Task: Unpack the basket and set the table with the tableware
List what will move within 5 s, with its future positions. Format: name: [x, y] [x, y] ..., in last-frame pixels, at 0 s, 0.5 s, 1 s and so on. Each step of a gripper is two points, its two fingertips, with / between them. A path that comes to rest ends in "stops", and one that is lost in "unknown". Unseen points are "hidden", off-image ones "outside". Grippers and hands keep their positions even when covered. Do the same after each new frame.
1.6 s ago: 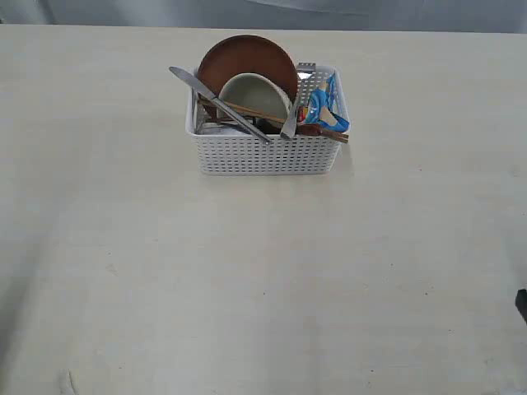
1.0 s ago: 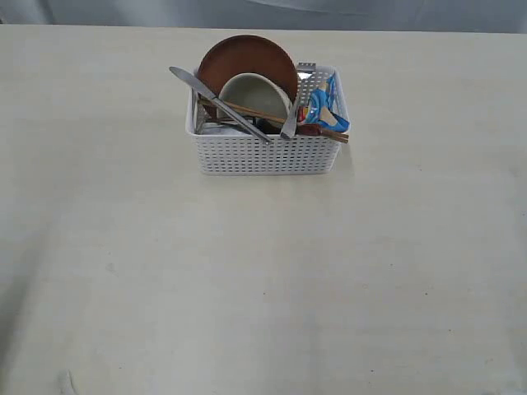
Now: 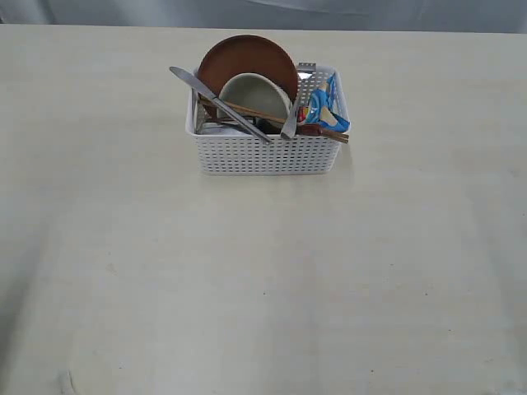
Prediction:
steel table knife: [220, 105] [220, 105] [220, 105] [220, 105] [220, 105] [220, 105] [219, 99] [211, 73] [205, 56] [213, 92] [254, 257]
robot's right gripper: outside [344, 76]/[386, 68] [209, 119]/[245, 105] [194, 117]/[224, 102] [209, 116]/[236, 98] [216, 128]/[241, 110] [225, 123]/[232, 118] [220, 99]/[228, 94] [176, 57]/[189, 54] [208, 86]/[225, 83] [241, 279]/[253, 279]

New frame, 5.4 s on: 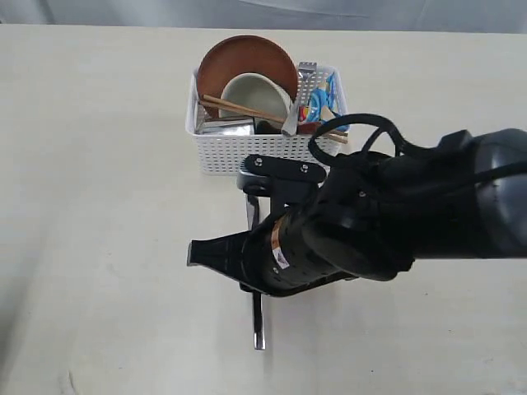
steel table knife: [255, 265] [228, 260] [200, 265] [189, 271] [189, 271] [189, 271] [150, 260] [143, 260] [143, 260] [145, 259] [161, 257]
robot's right gripper: [245, 280]/[256, 280] [223, 280]/[234, 281] [181, 281]/[191, 282] [166, 271]/[199, 278] [183, 298]/[220, 290] [177, 322]/[207, 313] [159, 297]/[160, 297] [148, 283]/[148, 283] [127, 293]/[161, 278] [146, 290]/[156, 286] [152, 283]/[164, 282]

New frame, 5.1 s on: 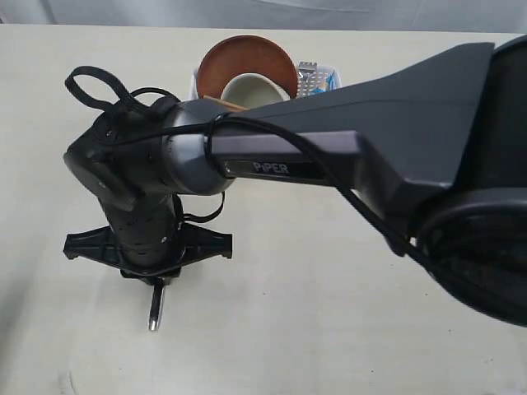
steel table knife: [165, 257] [161, 238] stops
steel fork: [298, 99] [298, 99] [298, 99] [298, 99] [298, 99] [301, 89] [305, 77] [309, 65] [293, 46] [225, 126] [195, 175]
robot's right gripper: [152, 281]/[163, 281] [145, 262]/[156, 262] [143, 261]/[165, 262] [148, 214]/[191, 210] [246, 70]/[289, 76] [291, 101]/[329, 103] [290, 105]/[322, 106] [303, 86]/[308, 86] [291, 31]/[297, 32] [235, 82]/[242, 83] [174, 243]/[180, 244]

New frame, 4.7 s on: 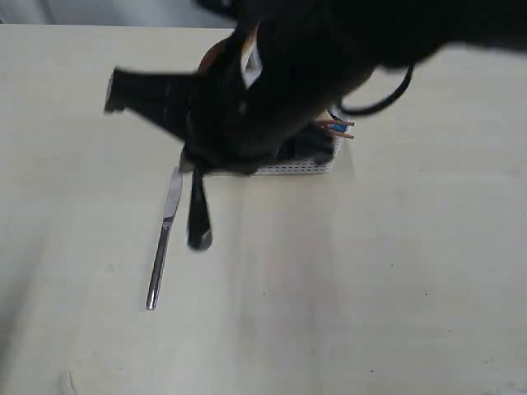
steel fork: [198, 158] [193, 187] [188, 215] [189, 236] [194, 243] stops
robot's right gripper: [192, 159]/[199, 161] [167, 245]/[173, 246] [183, 249]/[189, 251] [182, 248]/[190, 250] [175, 250]/[215, 252] [185, 197]/[204, 193] [260, 105]/[295, 88] [337, 153]/[354, 125] [324, 162]/[337, 134] [318, 156]/[330, 128] [338, 136]/[338, 136]

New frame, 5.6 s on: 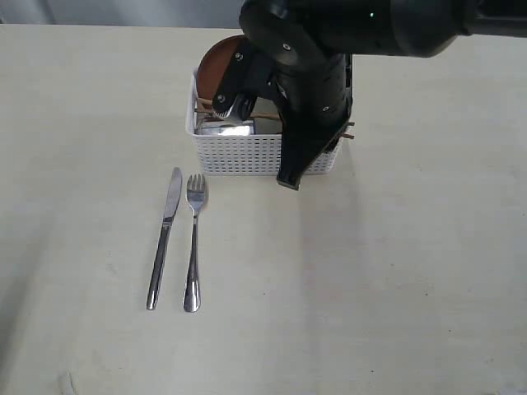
dark wooden spoon: hidden hidden hidden hidden [301, 129] hidden [305, 118] [315, 103] [329, 54] [416, 43] [472, 136]
wooden chopstick: [276, 118] [276, 118] [276, 118] [276, 118] [276, 118] [277, 118] [276, 110] [135, 108] [82, 96] [79, 100] [79, 100]
wooden chopstick: [275, 117] [275, 117] [275, 117] [275, 117] [275, 117] [275, 118] [274, 109] [152, 111] [124, 119] stops
robot's right gripper: [320, 151]/[326, 136] [308, 147]/[319, 118] [310, 147]/[315, 134] [317, 133]/[317, 133] [294, 147]/[306, 123] [309, 154]/[323, 124] [323, 125]/[327, 116] [358, 108]/[362, 98] [377, 68]/[381, 57] [460, 64]/[470, 57] [502, 179]/[513, 175]

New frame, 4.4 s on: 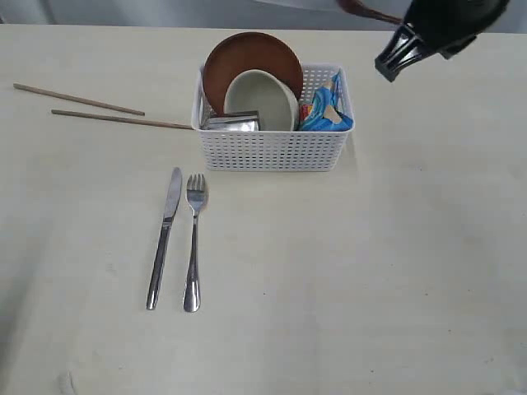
dark wooden spoon: [400, 22] [478, 128] [448, 170] [425, 204] stops
pale ceramic bowl: [261, 102] [261, 102] [261, 102] [261, 102] [261, 102] [261, 96] [263, 64] [264, 33] [301, 16] [390, 20] [358, 180]
shiny metal cup: [232, 128] [232, 128] [232, 128] [232, 128] [232, 128] [232, 126] [228, 121] [225, 115] [229, 114] [245, 121] [245, 121]
robot's right gripper: [441, 52]/[450, 43] [506, 154]/[517, 151] [466, 218]/[505, 207] [364, 103]/[401, 103] [267, 101]/[301, 91] [278, 111]/[299, 103] [300, 75]/[303, 74] [326, 18]/[329, 16] outside [432, 22]/[436, 22] [420, 234]/[424, 234]

